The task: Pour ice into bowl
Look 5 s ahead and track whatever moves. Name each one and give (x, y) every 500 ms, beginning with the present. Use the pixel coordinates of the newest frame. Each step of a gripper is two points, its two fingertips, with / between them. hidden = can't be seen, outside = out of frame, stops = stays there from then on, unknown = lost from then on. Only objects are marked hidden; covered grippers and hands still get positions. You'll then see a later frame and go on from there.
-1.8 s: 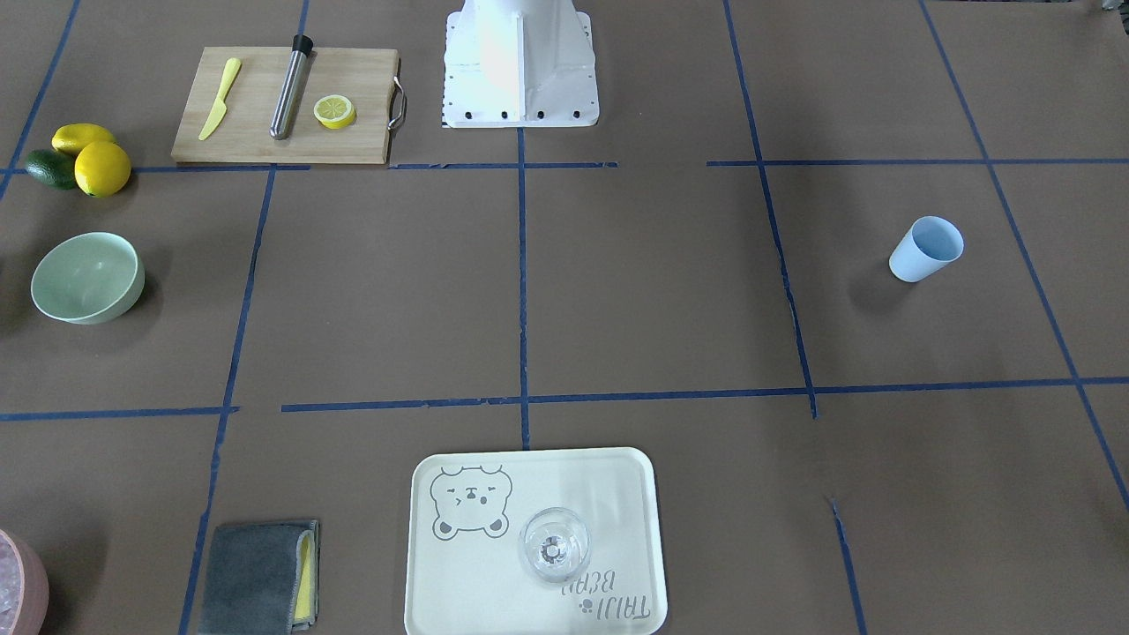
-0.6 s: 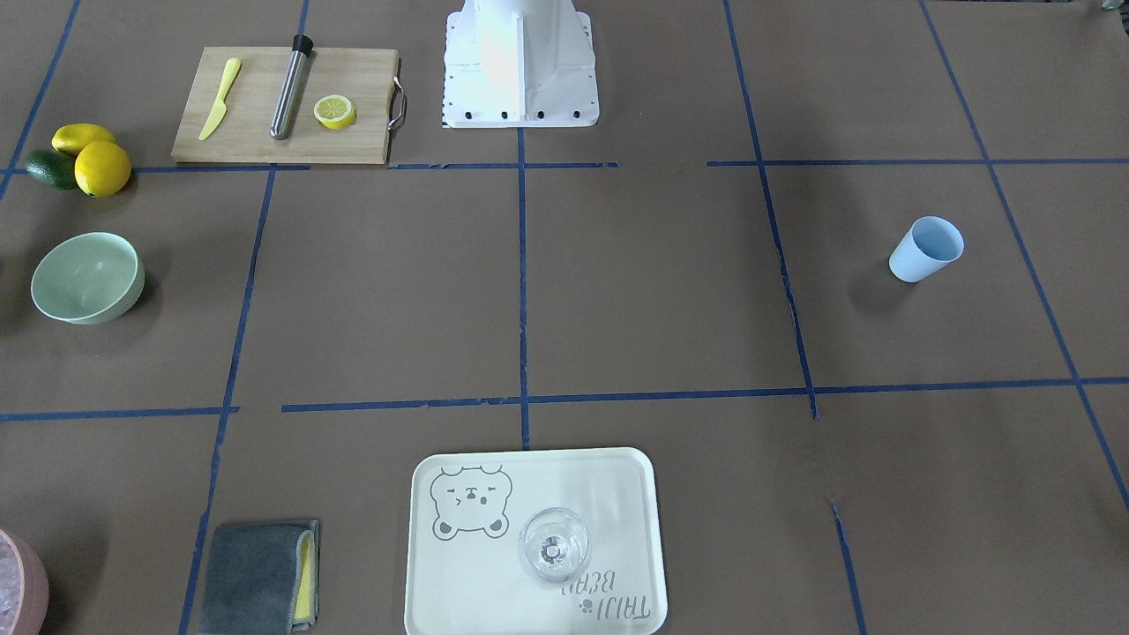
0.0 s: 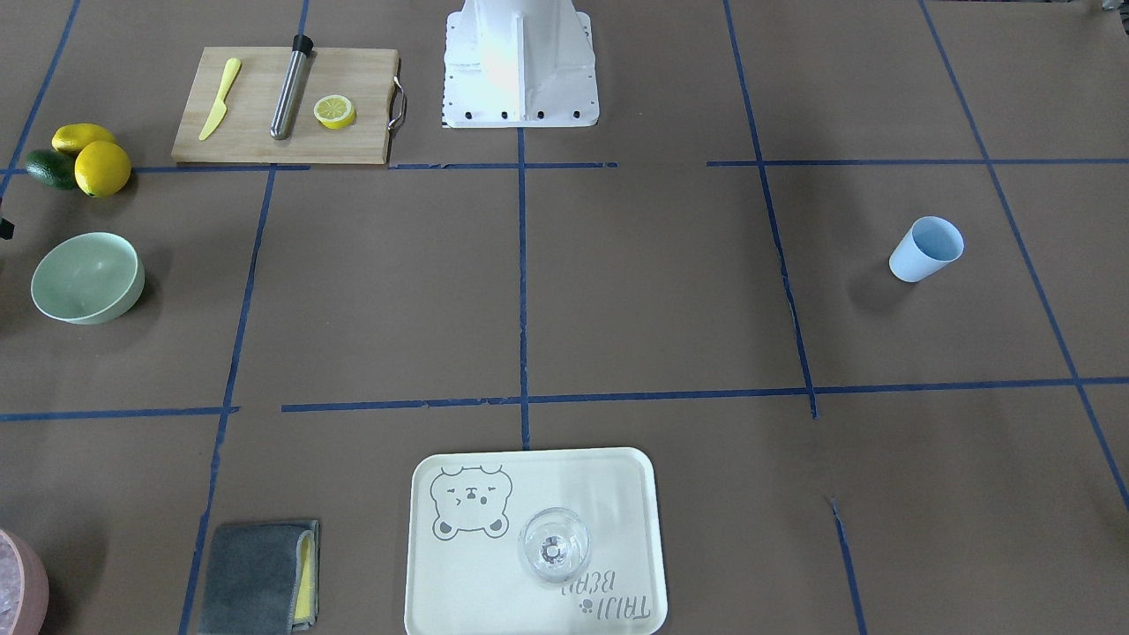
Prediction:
green bowl: (88, 279) (88, 279) (96, 277) (120, 272) (284, 249) (429, 233) (498, 238) (567, 244) (587, 249) (591, 254) (595, 258)
robot's left gripper: outside outside outside outside outside outside/(1126, 201) outside/(1071, 198) (1110, 240)/(1047, 198) (1120, 252)/(1050, 219) (1095, 244)/(1027, 218) (1052, 239)/(989, 217)
robot's right gripper: (29, 243)/outside (71, 274)/(14, 279) (82, 286)/(40, 289) (89, 282)/(86, 282) (233, 253)/(231, 253) (440, 224)/(438, 224) (520, 214)/(518, 214) (546, 236)/(544, 236) (555, 241)/(552, 240) (586, 237)/(547, 226) (536, 213)/(483, 197)

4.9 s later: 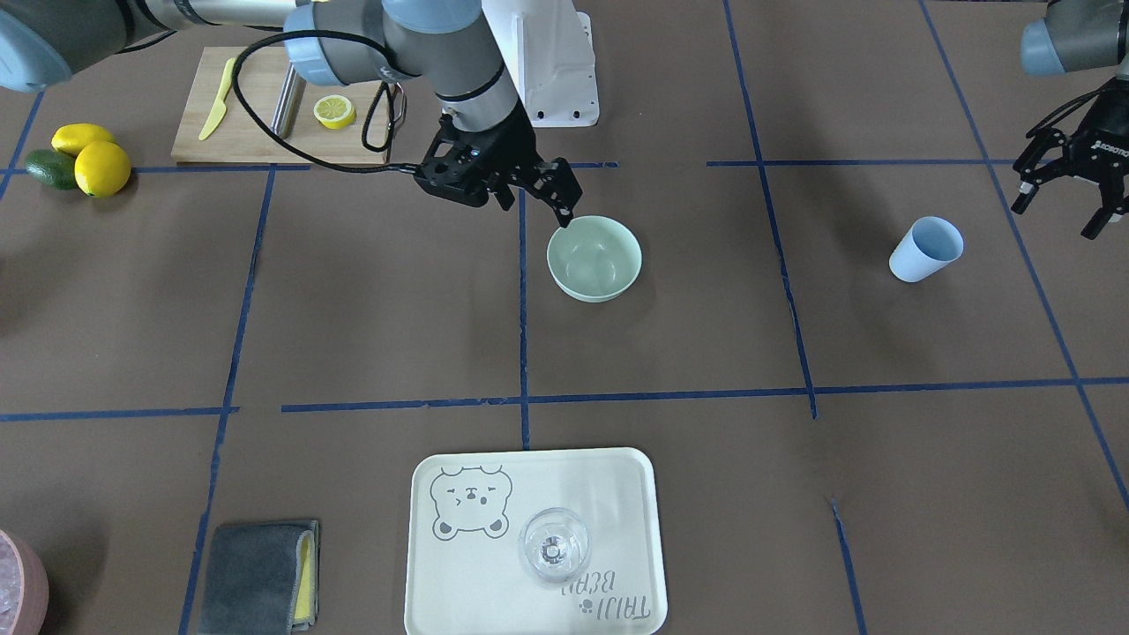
robot's left gripper: (1073, 237)/(1007, 214) (1015, 230)/(957, 211) (989, 222)/(932, 207) (975, 221)/(922, 211) (952, 228)/(901, 220) (941, 247)/(888, 242) (945, 251)/(891, 248) (948, 253)/(893, 251) (958, 260)/(902, 260) (953, 268)/(897, 268) (946, 276)/(905, 277)
robot's right gripper: (552, 217)/(498, 202) (524, 207)/(472, 192) stops

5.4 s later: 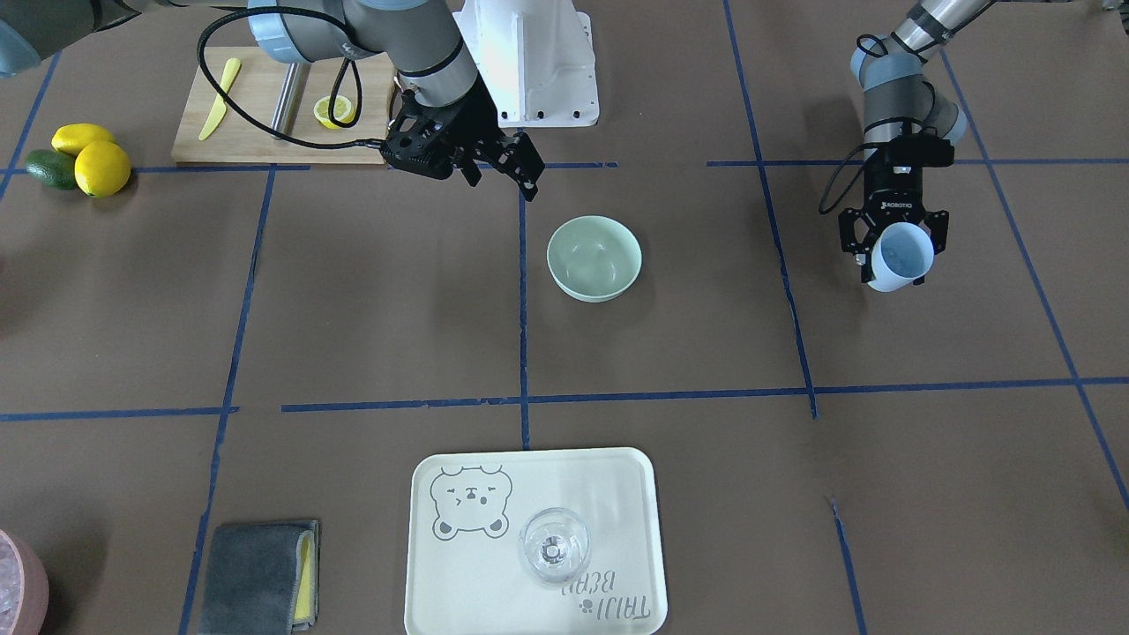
light blue cup: (900, 256) (818, 254) (736, 252) (670, 249) (659, 241) (648, 234) (639, 227) (645, 226) (679, 224) (720, 237) (803, 245)
robot's left gripper: (917, 284)/(871, 282) (816, 287)/(766, 279) (711, 286)/(665, 281) (682, 277)/(652, 277) (663, 269)/(652, 273) (653, 260)/(661, 262) (635, 248)/(652, 250) (642, 247)/(658, 251) (689, 247)/(676, 250) (747, 265)/(702, 266) (834, 269)/(787, 270)
robot's right gripper: (531, 195)/(480, 182) (529, 193)/(477, 180) (509, 192)/(458, 179) (500, 199)/(449, 185) (495, 202)/(444, 187) (492, 204)/(442, 188) (481, 208)/(432, 192) (479, 210)/(430, 192) (480, 213)/(430, 197) (478, 217)/(427, 202) (476, 220)/(423, 208)

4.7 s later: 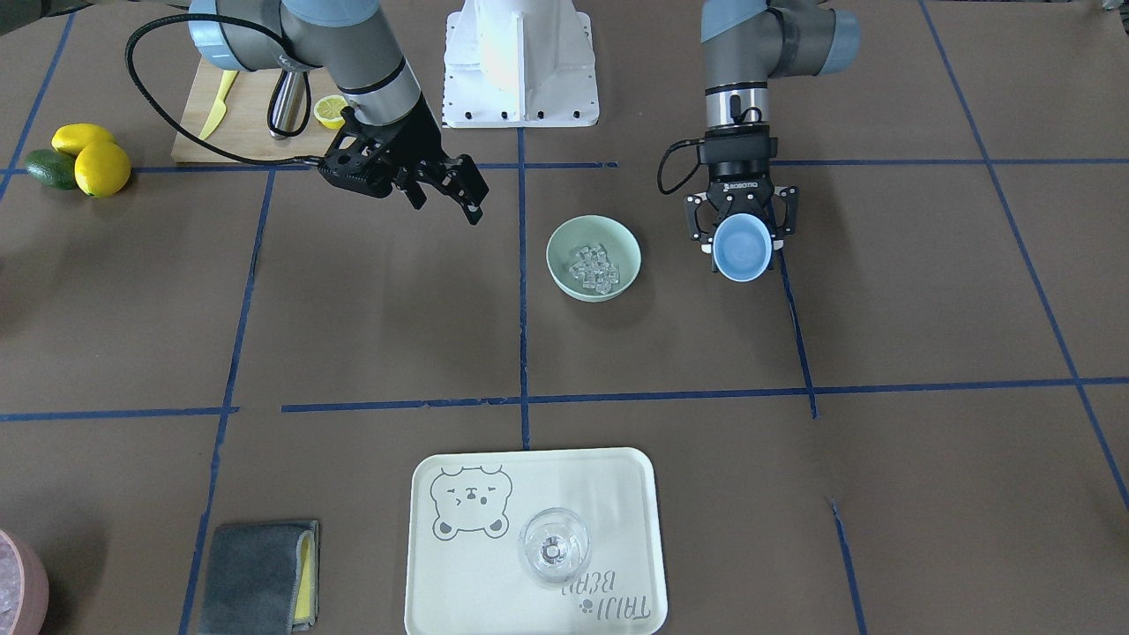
light blue cup: (741, 247) (859, 243) (909, 243) (916, 245) (923, 247) (915, 244) stops
robot's left gripper: (778, 271)/(730, 273) (888, 270)/(844, 270) (939, 272)/(896, 272) (955, 275)/(915, 278) (941, 272)/(902, 274) (927, 267)/(885, 269) (922, 250)/(865, 248) (929, 226)/(871, 217) (971, 212)/(914, 194) (1048, 206)/(985, 186) (1070, 200)/(1006, 182)
robot's right gripper: (476, 220)/(424, 206) (476, 220)/(423, 209) (473, 222)/(420, 211) (480, 215)/(427, 205) (486, 209)/(433, 200) (490, 208)/(436, 200) (492, 205)/(438, 197) (504, 196)/(452, 187) (538, 180)/(487, 172) (569, 222)/(517, 211) (584, 260)/(537, 249)

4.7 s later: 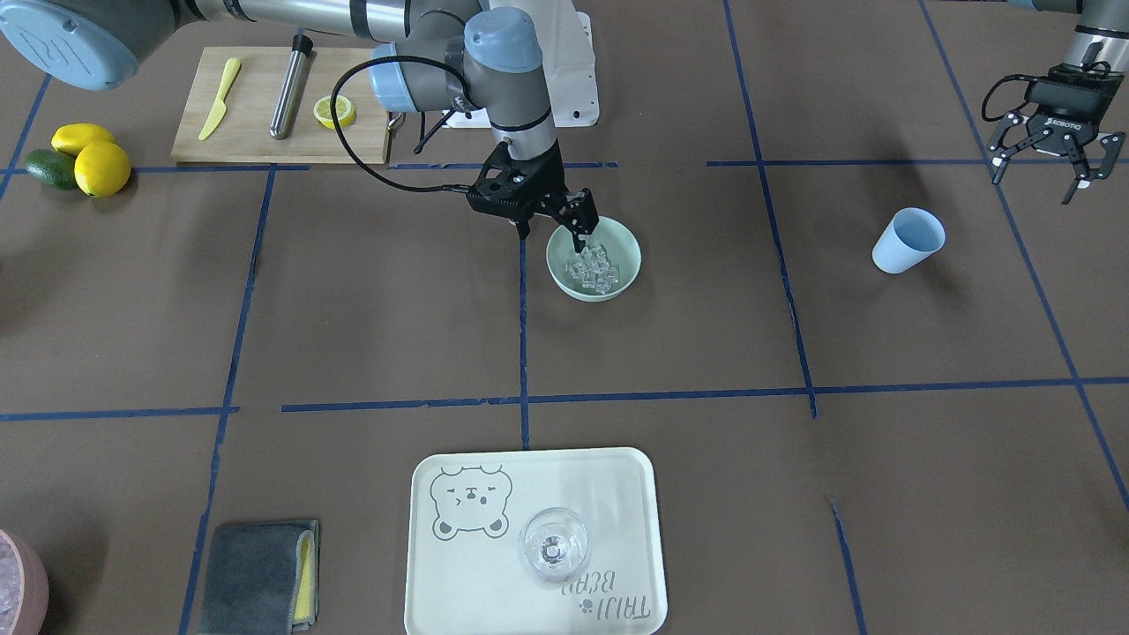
green bowl: (595, 258) (581, 259) (560, 261) (392, 257) (225, 254) (150, 261) (154, 276) stops
ice cubes: (593, 270) (583, 273) (565, 275) (404, 270) (243, 265) (171, 271) (175, 285) stops
robot's left gripper: (1063, 202)/(999, 184) (1074, 200)/(1009, 182) (1074, 201)/(1008, 183) (1073, 199)/(1009, 181) (1107, 187)/(1043, 166) outside/(1066, 161) outside/(1067, 162) outside/(1069, 164) outside/(1074, 164) outside/(1080, 158) outside/(1090, 144)
robot's right gripper: (579, 245)/(528, 234) (578, 264)/(550, 257) (522, 258)/(519, 258) (341, 288)/(338, 288) (171, 269)/(168, 269) (124, 277)/(121, 278) (130, 292)/(127, 292) (117, 283)/(91, 284) (16, 273)/outside outside outside

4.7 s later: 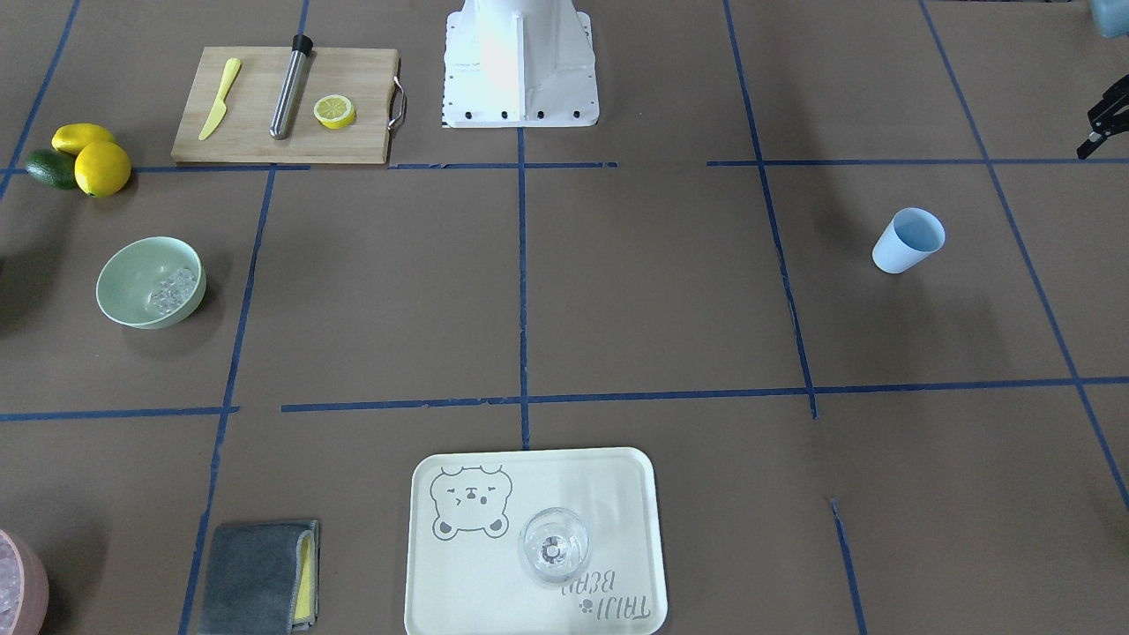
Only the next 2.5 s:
robot's left gripper: outside/(1083, 156) outside/(1094, 136) outside/(1101, 116) outside/(1121, 97) outside outside

